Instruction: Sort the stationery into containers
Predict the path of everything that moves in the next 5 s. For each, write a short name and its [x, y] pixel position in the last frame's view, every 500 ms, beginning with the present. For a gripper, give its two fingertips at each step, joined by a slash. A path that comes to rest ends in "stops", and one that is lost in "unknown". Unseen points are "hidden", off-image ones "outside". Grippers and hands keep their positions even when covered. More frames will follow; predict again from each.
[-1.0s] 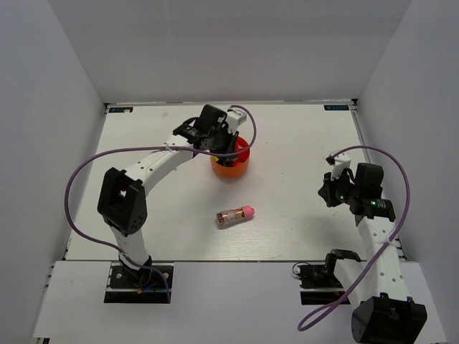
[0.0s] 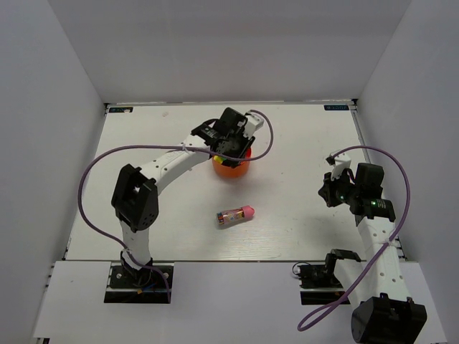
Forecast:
clear tube with pink cap: [235, 216] [235, 216] [235, 216] [235, 216] [235, 216] [235, 216] [235, 216] [236, 214] [236, 188] [229, 138] [234, 127]
robot's left gripper: [238, 155]/[243, 159] [235, 150]/[245, 157] [222, 164]/[222, 164] [224, 206]/[232, 218] [242, 202]/[250, 217] [242, 205]/[249, 220] [240, 211]/[246, 223] [240, 212]/[245, 222] [246, 178]/[253, 187] [234, 126]/[244, 130] [237, 116]/[245, 119]

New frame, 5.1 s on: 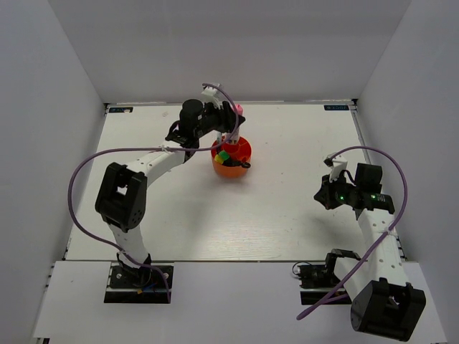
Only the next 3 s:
clear tube with pink cap: [235, 125] [235, 125] [234, 133] [233, 135] [231, 140] [229, 150] [229, 150]
robot's left gripper: [236, 116]/[245, 118] [237, 114]/[245, 117] [235, 124]/[243, 128] [234, 126]/[242, 130] [233, 130]/[240, 135] [229, 127]/[241, 133] [235, 133]/[252, 145]
robot's right gripper: [315, 196]/[315, 196] [314, 197]/[314, 197] [314, 198]/[314, 198] [314, 198]/[314, 198] [314, 198]/[314, 198] [314, 198]/[314, 198] [308, 198]/[327, 194]

